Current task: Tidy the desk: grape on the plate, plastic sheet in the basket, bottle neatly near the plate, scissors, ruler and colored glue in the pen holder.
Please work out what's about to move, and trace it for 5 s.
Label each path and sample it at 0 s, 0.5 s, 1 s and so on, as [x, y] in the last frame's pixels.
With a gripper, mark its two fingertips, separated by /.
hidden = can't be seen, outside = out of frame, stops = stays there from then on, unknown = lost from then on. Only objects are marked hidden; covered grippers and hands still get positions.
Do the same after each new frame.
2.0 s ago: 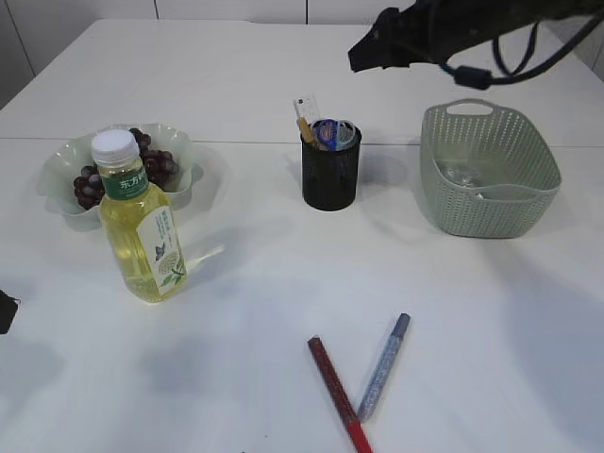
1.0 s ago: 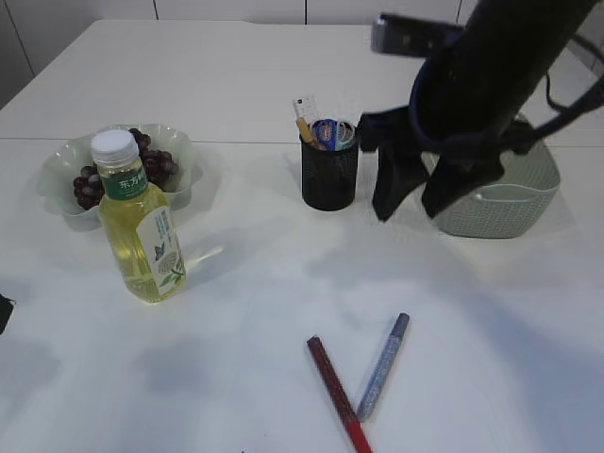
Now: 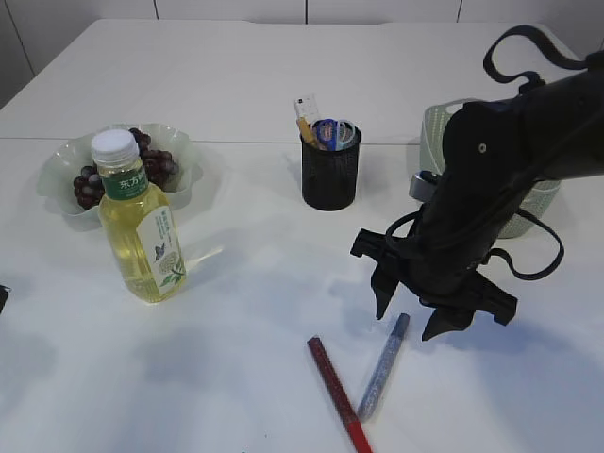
silver glitter glue pen: [384, 367] [384, 367] [384, 367] [384, 368] [381, 369] [331, 337] [316, 238] [337, 116] [335, 86] [333, 121] [332, 147]
red glitter glue pen: [341, 398] [341, 398] [341, 398] [341, 398] [337, 399] [304, 402] [272, 409] [254, 412] [247, 413] stops
robot's left gripper: outside/[0, 307] outside outside outside outside outside outside outside/[4, 313] outside/[6, 326] outside/[5, 334] outside/[7, 333]
robot's right gripper: [377, 314]/[419, 334] [369, 322]/[410, 341] [371, 341]/[411, 359] [380, 346]/[402, 356] [385, 350]/[397, 355] [336, 323]/[346, 329] [313, 218]/[321, 225] [332, 75]/[339, 80] [323, 53]/[330, 53] [319, 89]/[328, 87] [311, 79]/[335, 79]

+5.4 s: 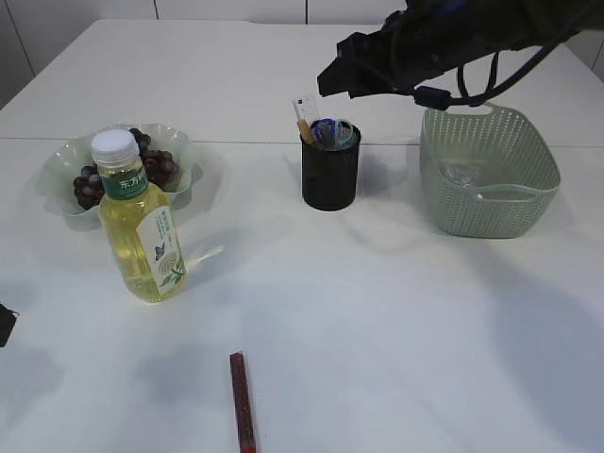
red glitter glue pen: [243, 413] [243, 413] [243, 413] [243, 413] hidden hidden hidden hidden hidden hidden [286, 326]
robot's left gripper: outside/[8, 333] outside/[10, 333] outside/[7, 333] outside outside outside outside/[1, 330] outside/[2, 329] outside/[1, 329] outside/[3, 323] outside/[4, 321]
robot's right gripper: [316, 87]/[341, 89] [303, 157]/[338, 156] [271, 234]/[313, 223] [262, 388]/[309, 367] outside/[278, 438] outside/[269, 450] outside/[264, 450] outside outside outside/[262, 451] [296, 365]/[310, 358]

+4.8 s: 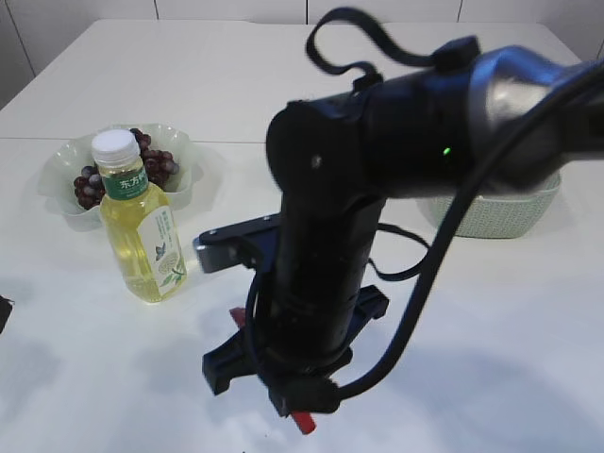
red glitter glue pen: [272, 370] [307, 260] [306, 203] [297, 178] [320, 122] [337, 85] [337, 86] [331, 83] stops
robot's left gripper: outside/[4, 321] outside/[4, 321] outside/[8, 325] outside/[7, 299] outside/[10, 288] outside/[12, 297] [77, 205]/[101, 250] [118, 4]/[149, 70] [231, 16]/[253, 89] [285, 39]/[297, 111] [326, 54]/[330, 122]
robot's right gripper: [271, 421]/[286, 412] [321, 301]/[332, 295] [315, 223]/[321, 219] [319, 224]/[325, 220] [342, 162]/[349, 157] [360, 129]/[367, 123] [360, 130]/[366, 124] [352, 128]/[359, 123] stops

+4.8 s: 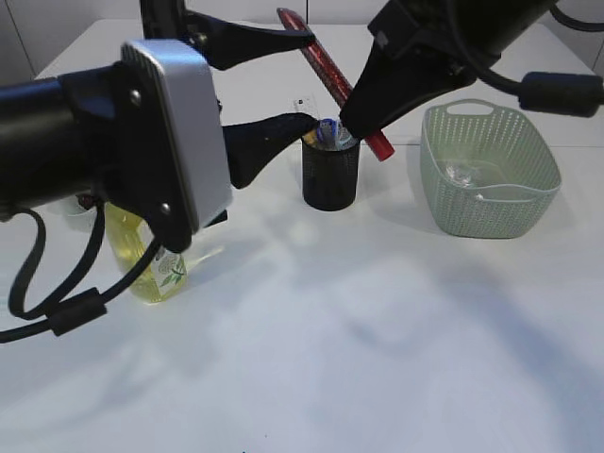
red glitter glue pen: [335, 84] [323, 76] [317, 72] [306, 87] [303, 94] [298, 100] [285, 109] [272, 108] [256, 90] hidden hidden
robot's left gripper: [312, 42]/[318, 113] [315, 29]/[325, 95] [315, 27]/[322, 92] [327, 59]/[328, 112] [320, 73]/[321, 88] [315, 81]/[316, 90] [303, 86]/[304, 95] [294, 97]/[296, 105] [273, 90]/[278, 97] [264, 89]/[270, 93] [282, 26]/[289, 29]
robot's right gripper: [351, 127]/[360, 124] [338, 121]/[348, 121] [328, 116]/[338, 116] [326, 115]/[337, 116] [327, 116]/[338, 117] [327, 118]/[344, 118] [340, 96]/[373, 91] [403, 84]/[439, 69] [444, 80]/[484, 61] [479, 155]/[515, 134] [513, 254]/[548, 233]

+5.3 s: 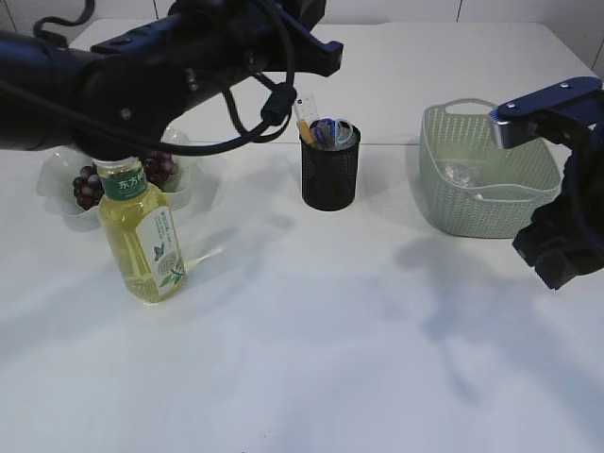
red glitter glue pen: hidden hidden [357, 50] [341, 56] [339, 73] [339, 78] [340, 72] [342, 73] [343, 76] [343, 80] [338, 161]
robot's left gripper: outside [364, 17]/[370, 19] [377, 52]/[383, 53] [356, 72]/[361, 73] [356, 85]/[361, 86] [356, 81]/[361, 82] [354, 79]/[359, 80] [358, 71]/[364, 72] [358, 76]/[364, 77] [358, 77]/[364, 78] [351, 75]/[372, 79]
robot's right gripper: [546, 280]/[583, 261] [537, 264]/[574, 246] stops

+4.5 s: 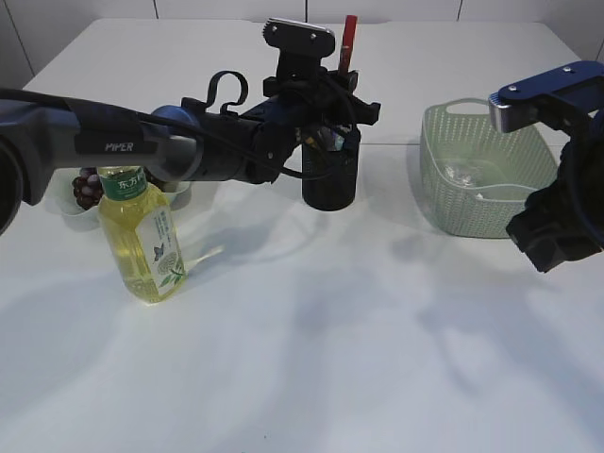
red glitter glue pen: [343, 76] [338, 161] stops
robot's left gripper: [358, 77]/[364, 78] [351, 75]/[372, 79] [350, 75]/[373, 79] [350, 60]/[373, 64] [349, 5]/[374, 8] outside [205, 26]/[231, 35] [49, 85]/[89, 95] outside outside outside
robot's right gripper: [536, 263]/[573, 245] [536, 263]/[573, 245] [536, 263]/[573, 245] [536, 263]/[573, 245] [536, 263]/[573, 245] [537, 264]/[575, 246] [538, 264]/[575, 246] [538, 256]/[577, 239] [602, 244]/outside outside outside

